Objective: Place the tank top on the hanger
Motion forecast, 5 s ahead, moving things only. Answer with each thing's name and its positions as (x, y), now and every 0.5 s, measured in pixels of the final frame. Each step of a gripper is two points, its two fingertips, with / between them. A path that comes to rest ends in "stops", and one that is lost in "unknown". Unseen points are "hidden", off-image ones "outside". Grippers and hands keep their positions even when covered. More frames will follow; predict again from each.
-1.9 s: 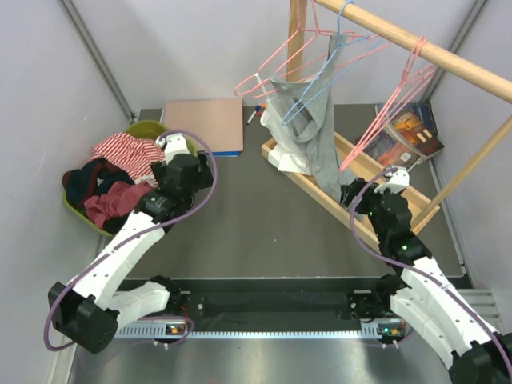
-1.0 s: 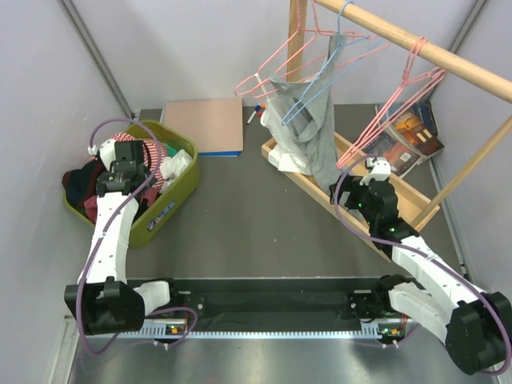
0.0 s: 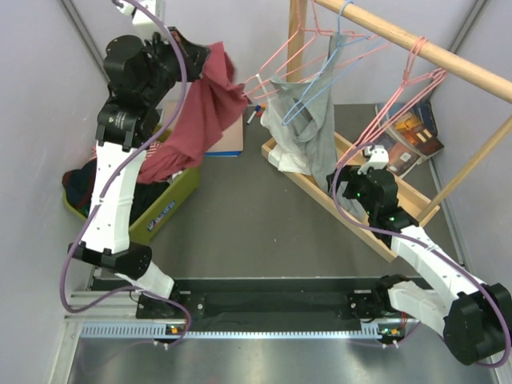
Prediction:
maroon tank top: (197, 118) (222, 142) (232, 177) (254, 197) (288, 217) (288, 219) (283, 219) (282, 219) (270, 210) (252, 197) (251, 199)
robot's left gripper: (206, 48)/(206, 48) (222, 81)/(222, 81) (263, 144)/(263, 144) (306, 183)/(306, 183) (344, 193)/(344, 193) (304, 193)/(324, 203) (230, 186)/(255, 186) (236, 192)/(246, 191) (233, 150)/(233, 150) (227, 126)/(227, 126) (274, 170)/(274, 170)
robot's right gripper: (328, 176)/(355, 176) (328, 178)/(354, 179) (327, 183)/(354, 184) (332, 188)/(359, 191) (340, 192)/(367, 197) (340, 198)/(368, 202) (316, 211)/(343, 209) (314, 213)/(340, 209) (298, 217)/(322, 209) (269, 187)/(291, 179) (299, 209)/(324, 201)

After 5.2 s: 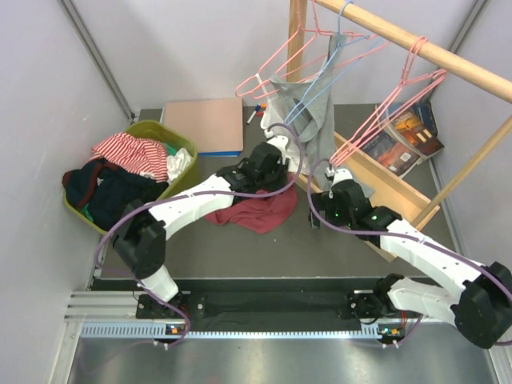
pink hanger: (396, 104) (395, 104) (396, 104) (395, 104) (396, 104) (395, 104) (395, 104) (399, 105) (402, 103) (405, 97) (421, 111)
robot's left gripper: (280, 182)/(288, 184) (255, 187)/(280, 190) (229, 176)/(254, 174) (224, 171)/(249, 169) (225, 170)/(250, 168) (223, 169)/(248, 167) stops
robot's right gripper: (310, 218)/(337, 213) (310, 239)/(336, 230) (340, 222)/(366, 218) (386, 139)/(416, 150) (375, 112)/(399, 123) (371, 113)/(389, 122) (370, 117)/(386, 125) (374, 122)/(385, 127) (379, 120)/(382, 122) (385, 116)/(385, 116) (401, 133)/(401, 133)

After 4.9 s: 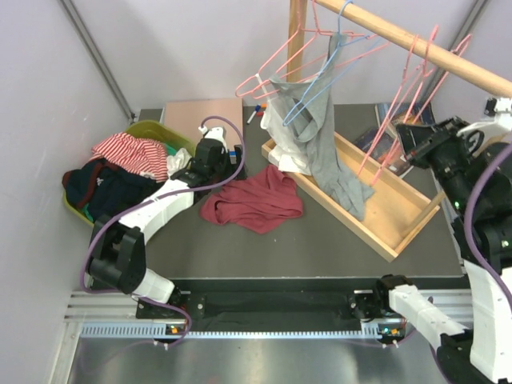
pink hanger: (422, 98) (416, 165) (368, 201) (354, 211) (337, 210) (295, 202) (288, 199) (289, 195) (288, 192) (286, 185) (278, 188)
robot's left gripper: (220, 171)/(245, 169) (218, 169)/(243, 167) (227, 160)/(252, 164) (237, 155)/(259, 162) (251, 149)/(266, 155) (262, 141)/(270, 142) (256, 146)/(266, 144) (248, 155)/(264, 147) (252, 155)/(263, 146) (256, 151)/(256, 151) (252, 154)/(252, 154)
robot's right gripper: (400, 124)/(400, 124) (399, 186)/(399, 186) (364, 212)/(364, 212) (355, 222)/(356, 222) (343, 221)/(343, 221) (300, 212)/(300, 212) (288, 205)/(288, 205) (290, 197)/(290, 197) (284, 196)/(284, 196) (281, 200)/(281, 200) (265, 194)/(282, 187)

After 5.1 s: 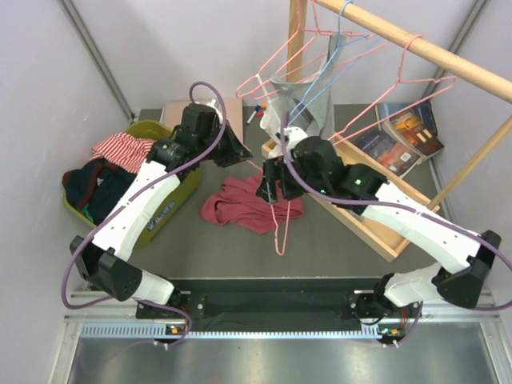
pink hanger: (276, 189) (272, 190) (284, 187) (302, 187) (296, 188) (293, 188) (287, 193) (278, 198) (273, 199) (270, 198) (269, 196)
robot's left gripper: (251, 156)/(251, 156) (247, 161)/(247, 161) (234, 172)/(257, 159) (212, 209)/(236, 200) (201, 227)/(216, 222) (210, 222)/(213, 221) (208, 186)/(208, 186) (209, 171)/(209, 171) (211, 154)/(211, 154) (207, 150)/(207, 150) (211, 148)/(211, 148)
robot's right gripper: (258, 193)/(278, 185) (253, 193)/(273, 186) (267, 189)/(267, 189) (284, 195)/(284, 195) (280, 199)/(280, 199) (275, 197)/(275, 197) (271, 207)/(271, 207) (264, 210)/(264, 210) (256, 208)/(256, 208) stops

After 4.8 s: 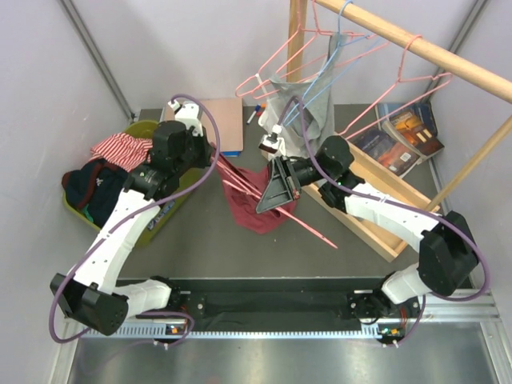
pink hanger: (269, 198) (270, 193) (271, 195) (273, 195) (272, 194) (275, 203) (276, 199) (282, 208) (289, 224) (294, 235) (296, 237)
robot's left gripper: (211, 148)/(211, 148) (208, 151)/(208, 151) (208, 149)/(208, 149) (221, 147)/(221, 147) (242, 155)/(242, 155) (227, 155)/(247, 162) (208, 161)/(231, 173) (210, 163)/(229, 179) (228, 163)/(241, 189) (276, 186)/(277, 222) (282, 203)/(282, 227)
robot's right gripper: (255, 211)/(255, 211) (260, 203)/(260, 203) (261, 204)/(261, 204) (261, 204)/(261, 204) (259, 200)/(259, 200) (262, 199)/(262, 199) (262, 204)/(262, 204) (271, 214)/(271, 214) (281, 233)/(281, 233) (286, 239)/(286, 239) (288, 242)/(288, 242)

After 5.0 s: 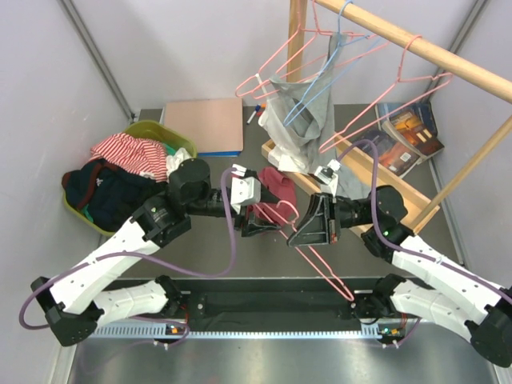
maroon tank top: (264, 201) (253, 218) (249, 223) (246, 223) (243, 222) (242, 222) (241, 222) (245, 219) (255, 217) (265, 217) (268, 217)
pink hanger: (296, 237) (286, 251) (283, 235) (270, 201) (255, 189) (247, 181) (250, 183) (254, 192) (264, 199) (270, 203) (271, 204)
robot's left gripper: (282, 203)/(282, 227) (279, 231)/(279, 231) (275, 222)/(275, 222) (257, 194)/(257, 194) (236, 175)/(236, 175) (238, 176)/(238, 176) (240, 178)/(240, 178) (245, 186)/(245, 186) (258, 193)/(258, 193) stops
robot's right gripper: (287, 242)/(287, 242) (286, 246)/(286, 246) (284, 230)/(283, 219) (321, 186)/(336, 175) (285, 231)/(297, 218) (266, 247)/(281, 239) (273, 241)/(276, 239) (300, 213)/(300, 212) (333, 199)/(333, 199) (353, 192)/(353, 192) (355, 195)/(355, 195)

